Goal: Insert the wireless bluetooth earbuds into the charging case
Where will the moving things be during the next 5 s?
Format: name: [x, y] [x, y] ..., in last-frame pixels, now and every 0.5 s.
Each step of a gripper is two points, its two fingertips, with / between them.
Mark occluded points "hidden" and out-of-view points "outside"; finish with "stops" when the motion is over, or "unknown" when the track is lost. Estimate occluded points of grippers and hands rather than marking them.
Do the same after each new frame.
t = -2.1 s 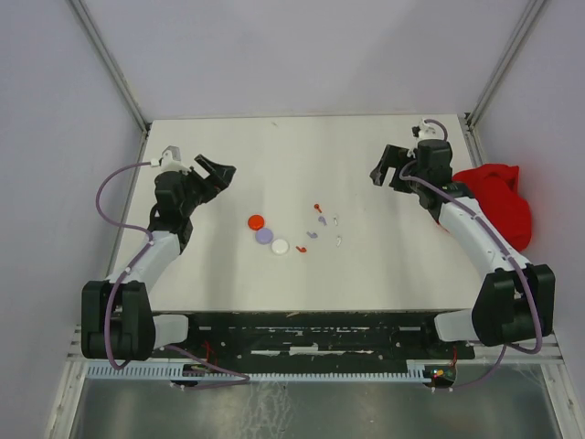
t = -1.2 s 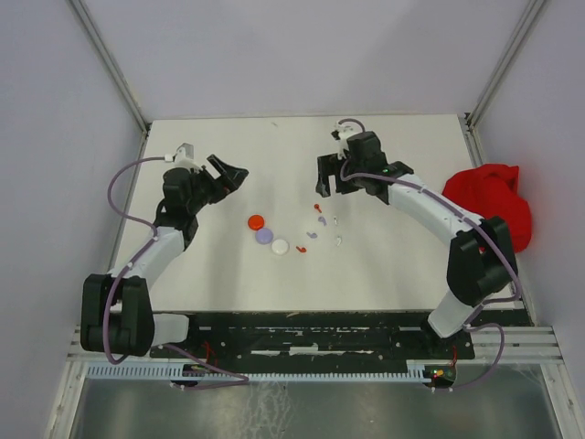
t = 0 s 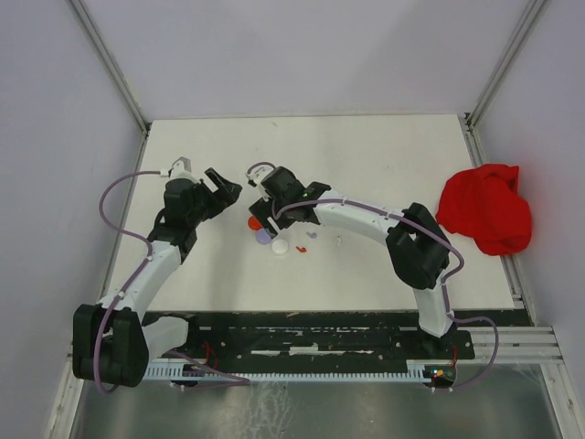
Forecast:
white round charging case: [280, 246] [280, 246] [280, 246] [280, 246] [280, 246] hidden [290, 238] [290, 238] hidden hidden hidden
robot's right gripper: [268, 230]/[288, 212] [267, 235]/[286, 217] [277, 255]/[295, 236] [278, 255]/[295, 234] [277, 254]/[293, 234] [275, 246]/[292, 227] [278, 233]/[296, 215] [276, 235]/[296, 218] [280, 240]/[301, 226] [281, 241]/[299, 230] [283, 244]/[299, 233]

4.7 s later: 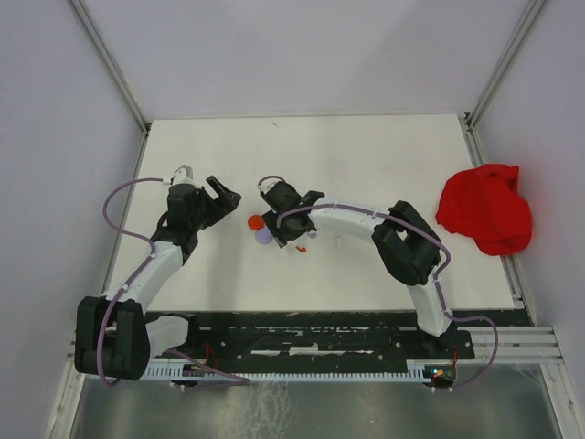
robot's left gripper: [218, 210]/[238, 196] [219, 211]/[239, 197] [219, 211]/[239, 197] [224, 208]/[243, 195] [244, 203]/[258, 193] [274, 207]/[282, 200] [282, 210]/[288, 205] [287, 211]/[291, 207] [288, 210]/[291, 208] [289, 210]/[291, 208] [283, 203]/[285, 200]
robot's right gripper: [281, 242]/[299, 231] [283, 245]/[299, 234] [283, 245]/[297, 236] [286, 241]/[297, 232] [291, 220]/[301, 209] [290, 223]/[298, 211] [289, 224]/[297, 212] [289, 224]/[297, 213] [289, 225]/[297, 213] [288, 226]/[299, 211] [289, 213]/[309, 196]

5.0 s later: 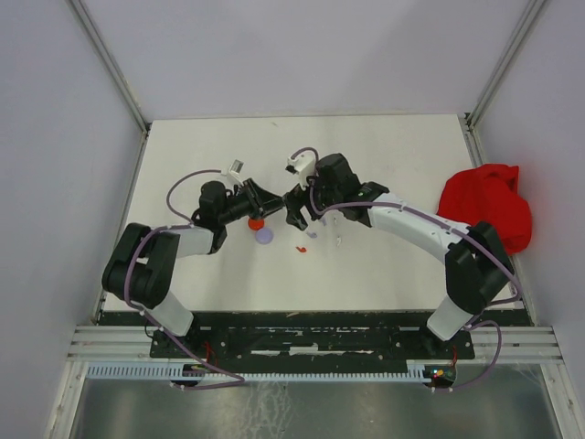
white round charging case: [285, 209] [280, 207] [279, 206] [279, 205] [280, 204] [274, 200] [267, 197] stops
robot's left gripper: [286, 203]/[288, 201] [275, 204]/[275, 200] [273, 202]/[274, 198] [276, 203]/[277, 200] [276, 200]/[277, 197] [277, 200]/[277, 197] [261, 193]/[261, 190] stops
robot's right gripper: [288, 220]/[305, 201] [294, 199]/[320, 191] [293, 204]/[320, 197] [289, 204]/[316, 198] [288, 207]/[315, 201] [289, 211]/[315, 205] [303, 214]/[328, 206] [307, 216]/[331, 206] [311, 215]/[334, 207] [328, 215]/[346, 210] [329, 218]/[344, 214]

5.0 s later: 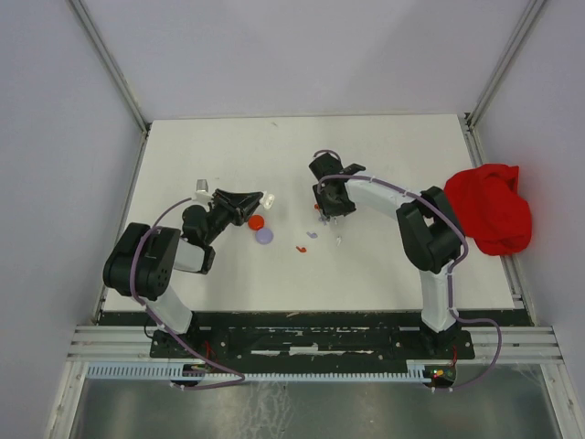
white round charging case: [268, 199] [268, 199] [268, 200] [268, 200] [268, 200] [273, 200] [279, 200] [285, 201] stops
white earbud: [335, 219] [335, 219] [335, 219] [335, 219] [335, 219] [325, 208] [314, 196] [304, 185] [298, 190] [292, 195] [290, 198]
robot's left gripper: [262, 197]/[262, 194] [262, 197]/[262, 194] [262, 197]/[262, 194] [263, 198]/[262, 195] [263, 198]/[262, 195] [263, 198]/[262, 194] [271, 198]/[270, 195] [280, 197]/[280, 194] stops
robot's right gripper: [329, 218]/[344, 214] [329, 217]/[343, 213] [330, 219]/[341, 216] [330, 219]/[340, 216] [333, 218]/[340, 216] [335, 216]/[338, 215] [316, 174]/[319, 172] [302, 182]/[304, 179] [287, 188]/[290, 185] [288, 195]/[291, 192] [289, 196]/[291, 193]

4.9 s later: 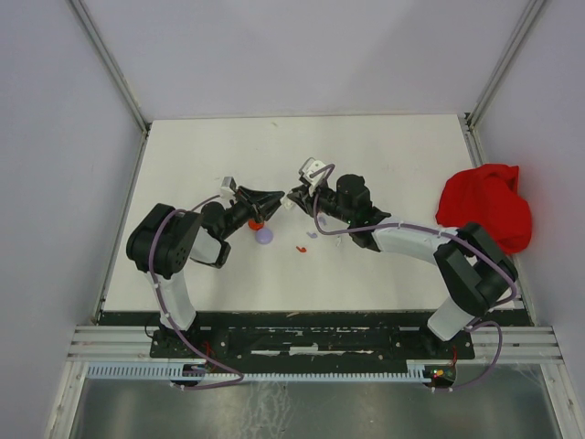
white earbud: [290, 198] [289, 200] [289, 202] [288, 202] [286, 202] [284, 201] [283, 203] stops
robot's right gripper: [289, 195]/[291, 192] [287, 198]/[291, 192] [290, 187]/[309, 170] [325, 194]/[352, 187] [332, 241]/[356, 237] [328, 247]/[350, 245] [323, 245]/[344, 242] [320, 242]/[340, 239] [318, 240]/[336, 237] [324, 239]/[336, 237] [328, 239]/[336, 237]

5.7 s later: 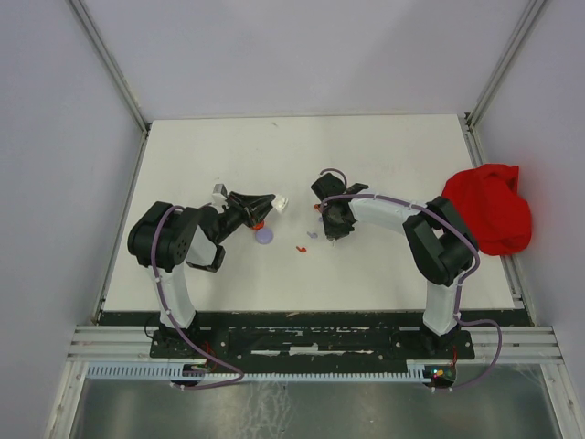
white round charging case: [280, 203] [281, 201] [287, 198] [291, 198] [292, 199] [292, 199] [292, 199] [292, 199] [292, 197] [290, 195] [286, 193]
white earbud: [280, 204] [281, 202] [287, 199] [291, 199] hidden hidden hidden [292, 199] [292, 198] hidden hidden
white earbud: [334, 241] hidden [301, 187] [295, 191] [291, 196] [293, 199] [294, 201] [294, 199] [294, 196] hidden hidden
robot's left gripper: [275, 200]/[274, 196] [276, 200]/[275, 196] [283, 195]/[281, 191] [288, 194]/[287, 191] [289, 196]/[288, 192] [290, 197]/[289, 193] [291, 196]/[290, 193] [290, 196]/[289, 192] [289, 194]/[288, 190] [282, 188]/[280, 183] [281, 191]/[281, 187]
robot's right gripper: [332, 238]/[335, 238] [323, 201]/[326, 200] [303, 181]/[305, 179] [292, 190]/[294, 188] [290, 197]/[291, 195] [290, 200]/[292, 198] [292, 203]/[294, 200] [291, 209]/[297, 198] [304, 195]/[325, 175] [306, 217]/[329, 198] [284, 212]/[306, 192]

